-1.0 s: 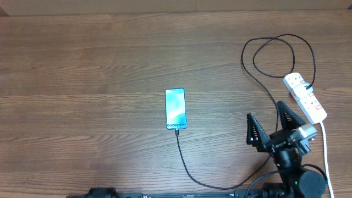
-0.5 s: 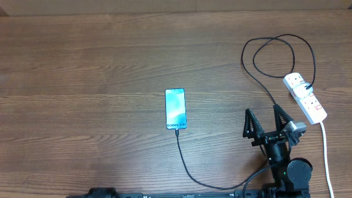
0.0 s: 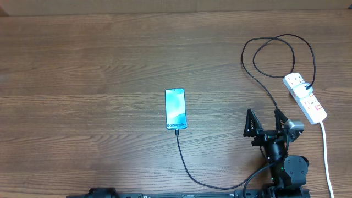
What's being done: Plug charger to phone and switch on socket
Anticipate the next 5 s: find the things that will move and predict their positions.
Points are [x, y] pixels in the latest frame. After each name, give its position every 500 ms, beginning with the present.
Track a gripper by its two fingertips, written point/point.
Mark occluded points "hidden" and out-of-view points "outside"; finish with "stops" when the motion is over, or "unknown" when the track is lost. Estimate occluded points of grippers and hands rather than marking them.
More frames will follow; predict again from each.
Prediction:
robot's left gripper: outside outside outside outside outside outside [44, 183]/[79, 168] [82, 129]/[109, 120] [86, 120]/[113, 114] [86, 118]/[116, 115] [87, 118]/[117, 115]

